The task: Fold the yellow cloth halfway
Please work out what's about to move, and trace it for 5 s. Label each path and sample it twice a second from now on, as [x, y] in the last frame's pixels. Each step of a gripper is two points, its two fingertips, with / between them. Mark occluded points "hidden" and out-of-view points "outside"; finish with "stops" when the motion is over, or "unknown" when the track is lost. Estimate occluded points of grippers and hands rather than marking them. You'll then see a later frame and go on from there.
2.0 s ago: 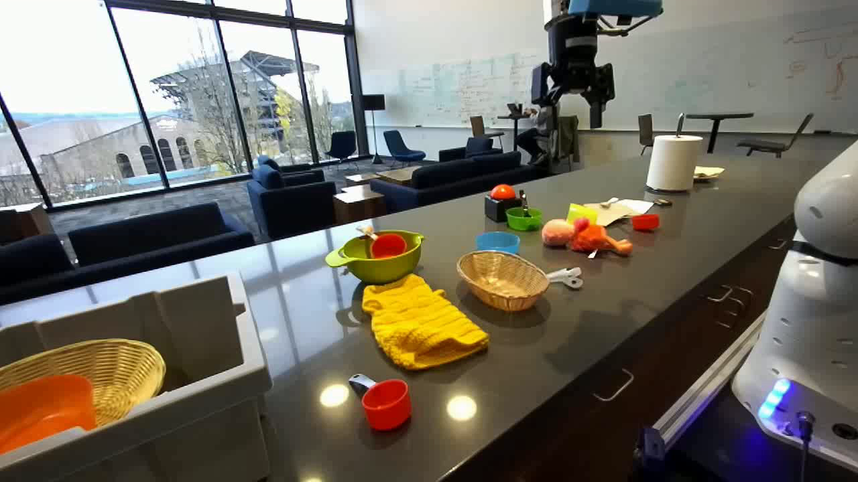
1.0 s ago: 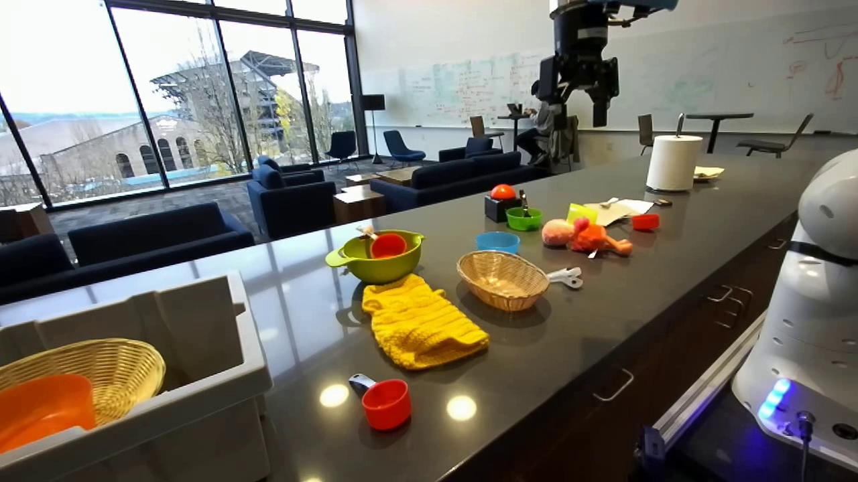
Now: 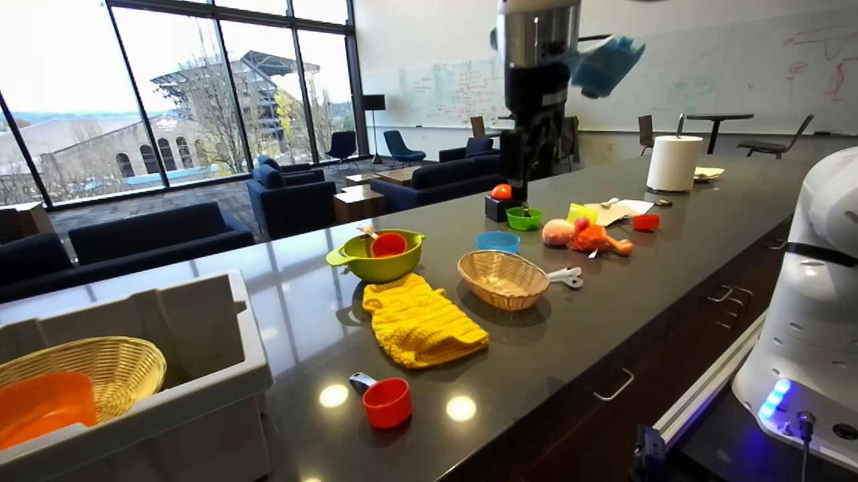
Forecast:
gripper: [544, 171]/[521, 198] [545, 214]/[527, 248] [558, 225]/[549, 259] [524, 244]/[489, 272] [479, 284]/[431, 305] [487, 294]/[445, 311] [486, 290]/[449, 309] [479, 292]/[442, 317] [478, 278]/[446, 309] [479, 307]/[440, 335] [476, 311]/[434, 337]

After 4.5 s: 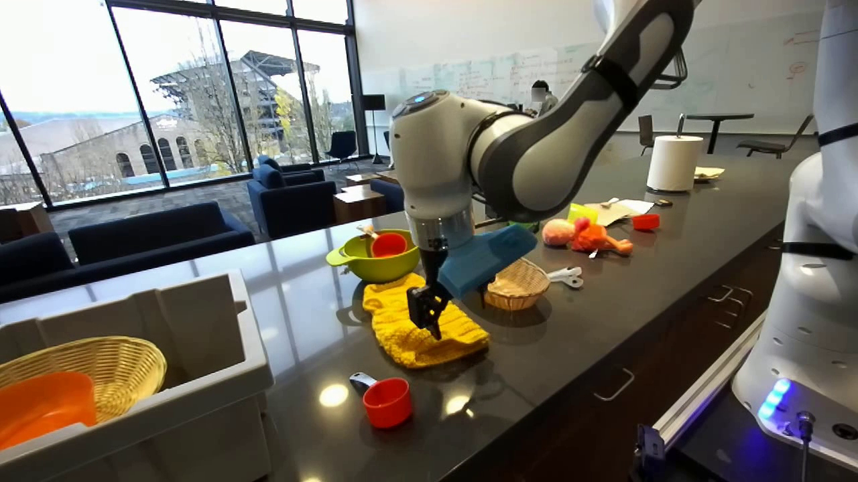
yellow knitted cloth: [421, 323] [421, 323] [421, 323] [421, 323] [421, 323] [421, 323] [420, 322] [418, 320] [411, 311] [403, 299] [399, 298]
gripper: [478, 308]/[438, 336] [477, 312]/[436, 339] [493, 327]/[452, 354] [460, 311]/[412, 327] [424, 279]/[374, 285] [456, 308]/[410, 319] [477, 331]/[437, 341] [464, 342]/[449, 346] [444, 306]/[439, 307] [433, 287]/[428, 288] [429, 294]/[424, 295]

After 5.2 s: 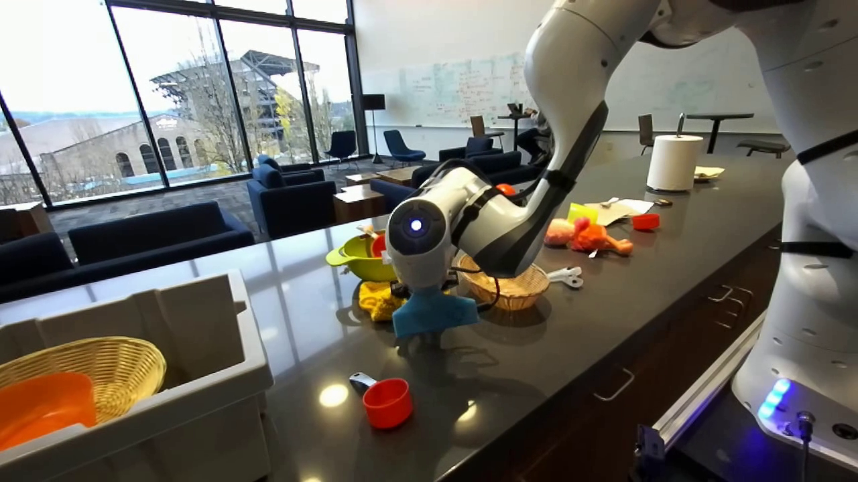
yellow knitted cloth: [397, 297] [385, 291] [375, 286] [375, 285] [377, 299] [380, 308] [384, 309] [389, 314] [407, 330] stops
gripper: [427, 294]/[422, 295] [415, 274]/[397, 276] [404, 251]/[368, 255] [391, 247]/[361, 249] [407, 324]/[365, 330] [415, 335]/[368, 343] [401, 333]/[376, 338] [395, 337]/[390, 338] [447, 358]/[442, 360] [473, 350]/[468, 352] [434, 316]/[429, 318]

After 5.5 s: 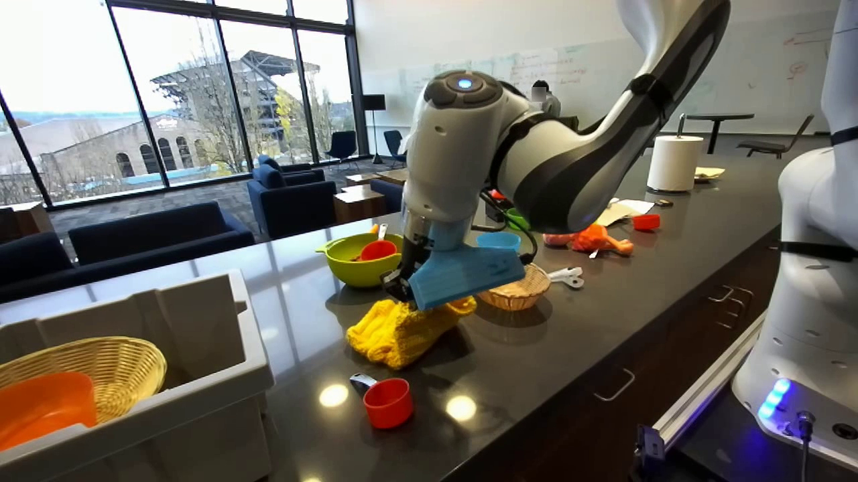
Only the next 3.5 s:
gripper: [420, 307]/[415, 308] [412, 305]/[407, 306] [409, 304]/[404, 305] [418, 307]/[406, 310] [414, 277]/[379, 279] [434, 218]/[391, 214] [467, 235]/[429, 229] [512, 230]/[469, 233]

